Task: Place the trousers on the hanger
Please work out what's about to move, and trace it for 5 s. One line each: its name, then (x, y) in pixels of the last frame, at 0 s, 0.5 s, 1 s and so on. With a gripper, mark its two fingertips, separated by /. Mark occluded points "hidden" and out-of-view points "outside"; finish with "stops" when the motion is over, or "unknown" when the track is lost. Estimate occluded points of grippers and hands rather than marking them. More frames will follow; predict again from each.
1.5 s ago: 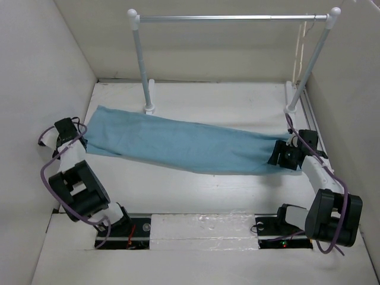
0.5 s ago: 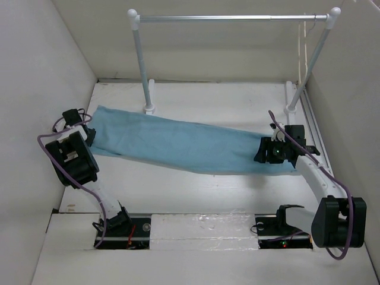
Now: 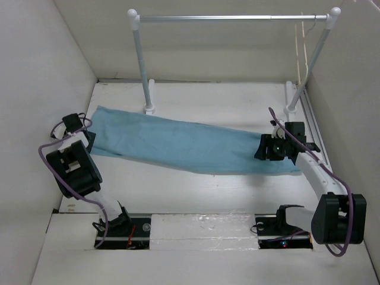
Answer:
light blue trousers: (187, 144) (187, 144) (187, 144) (187, 144) (186, 145) (185, 146) (183, 146) (179, 146) (177, 143) (187, 144) (196, 145)
robot's left gripper: (89, 148)/(91, 141) (92, 148)/(94, 143) (94, 146)/(94, 144) (87, 139)/(88, 138) (88, 157)/(90, 154) (138, 121)/(147, 113) (168, 146)/(178, 143) (169, 148)/(178, 145) (167, 151)/(175, 148) (206, 163)/(212, 163) (211, 156)/(219, 156)
robot's right gripper: (255, 156)/(264, 156) (254, 157)/(263, 157) (250, 158)/(259, 158) (251, 158)/(260, 158) (259, 158)/(269, 159) (280, 154)/(291, 159) (294, 166)/(303, 178) (286, 162)/(286, 162) (267, 127)/(267, 127) (301, 104)/(301, 104) (257, 103)/(257, 102)

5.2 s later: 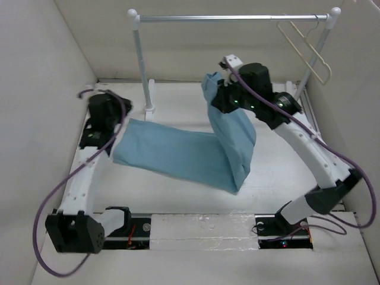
light blue trousers: (195, 146) (186, 149) (176, 151) stops
robot's left gripper: (125, 109)/(132, 102) (86, 100)/(94, 90) (141, 135)/(150, 129) (125, 152)/(132, 144) (141, 131)/(149, 126) (203, 153)/(211, 153) (208, 180)/(214, 181) (217, 166)/(223, 167) (218, 139)/(220, 139) (210, 147)/(212, 147) (209, 151)/(211, 152)
robot's right gripper: (212, 102)/(212, 102) (131, 151)/(141, 143) (200, 156)/(203, 154) (216, 176)/(221, 173) (230, 173)/(238, 169) (224, 144)/(230, 142) (227, 138)/(227, 138) (227, 127)/(233, 125) (297, 49)/(309, 44) (320, 67)/(342, 64) (315, 71)/(315, 71)

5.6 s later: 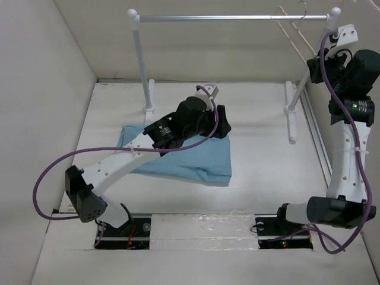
cream clothes hanger: (300, 39) (283, 70) (257, 102) (253, 112) (249, 120) (243, 137) (236, 157) (225, 153) stops
robot's left gripper: (216, 125)/(230, 128) (234, 106)/(248, 108) (250, 109)/(261, 107) (253, 118)/(263, 116) (252, 127)/(259, 125) (247, 139)/(248, 139) (232, 160)/(234, 159) (223, 156)/(224, 155) (225, 161)/(227, 160) (225, 161)/(226, 161) (221, 161)/(223, 161)
robot's right gripper: (310, 59)/(310, 59) (292, 86)/(292, 86) (269, 120)/(269, 120) (266, 129)/(266, 129) (260, 139)/(260, 139) (249, 158)/(263, 149) (244, 159)/(244, 159) (228, 159)/(232, 158) (228, 152)/(233, 150) (224, 155)/(229, 154) (223, 157)/(223, 157)

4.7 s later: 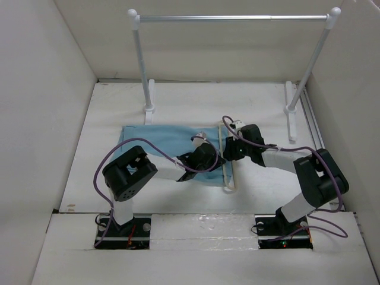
light blue trousers: (174, 153) (176, 154) (195, 153) (201, 153) (204, 154) (207, 155) (204, 159) (205, 160) (206, 161) (205, 158) (206, 157)
cream clothes hanger: (226, 156) (223, 156) (215, 155) (211, 155) (207, 155) (204, 156) (201, 156) (201, 156) (204, 151) (208, 140) (211, 136)
robot's left gripper: (224, 162)/(225, 161) (220, 160)/(221, 159) (210, 159)/(211, 159) (206, 157)/(208, 157) (200, 157)/(201, 157) (198, 158)/(200, 157) (195, 161)/(197, 160) (196, 160)/(198, 159) (203, 148)/(205, 148) (206, 130)/(209, 130) (209, 130)/(211, 130)
robot's right gripper: (222, 156)/(227, 154) (228, 152)/(228, 152) (253, 147)/(254, 147) (246, 154)/(246, 154) (259, 154)/(259, 154) (264, 153)/(264, 153) (259, 162)/(259, 162) (259, 165)/(259, 165) (257, 157)/(264, 158) (228, 135)/(236, 129) (198, 156)/(204, 149)

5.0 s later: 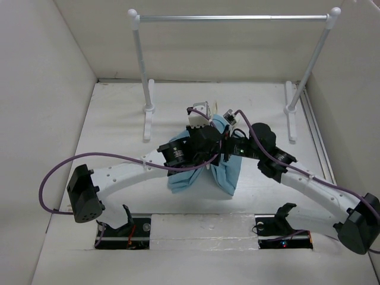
light blue trousers: (207, 157) (208, 151) (210, 146) (232, 124) (257, 104) (279, 96) (293, 91) (291, 89) (285, 80) (285, 63) (280, 78)
cream clothes hanger: (211, 136) (216, 130) (221, 124) (238, 89) (264, 63) (290, 52) (306, 49) (308, 49) (304, 48) (301, 45) (300, 53)
robot's left gripper: (209, 131)/(211, 131) (204, 131)/(206, 131) (203, 115)/(221, 112) (192, 98)/(211, 95) (184, 111)/(203, 109) (184, 114)/(203, 113) (189, 124)/(207, 124) (191, 125)/(209, 125) (192, 126)/(211, 126) (168, 110)/(185, 104) (161, 135)/(177, 129)
robot's right gripper: (197, 156)/(203, 148) (197, 159)/(198, 158) (213, 147)/(214, 147) (243, 101)/(244, 101) (279, 66)/(280, 66) (309, 52)/(310, 52) (323, 48)/(324, 48) (321, 49)/(322, 49) (304, 68)/(315, 70) (282, 89)/(301, 88) (245, 157)/(258, 149)

